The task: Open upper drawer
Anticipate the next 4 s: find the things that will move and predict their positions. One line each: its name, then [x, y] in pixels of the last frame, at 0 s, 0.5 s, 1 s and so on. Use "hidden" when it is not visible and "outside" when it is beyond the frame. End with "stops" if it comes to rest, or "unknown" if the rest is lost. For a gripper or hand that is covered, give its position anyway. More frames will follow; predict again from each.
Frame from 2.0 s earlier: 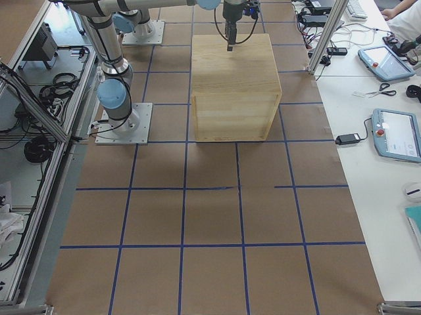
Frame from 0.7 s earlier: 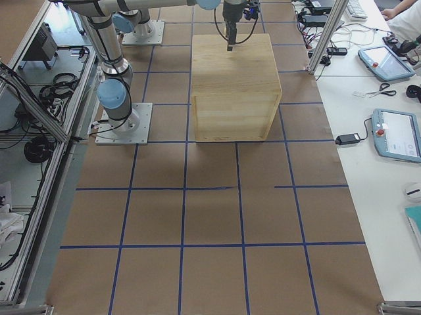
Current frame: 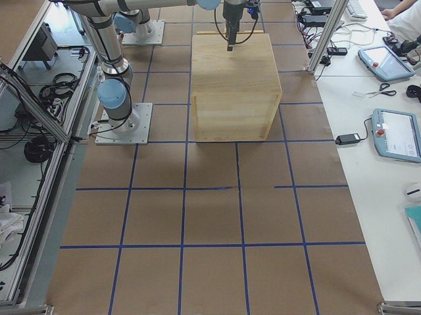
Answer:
wooden upper drawer: [232, 62] [231, 56] [231, 51] [230, 46] [230, 43] [230, 40] stops

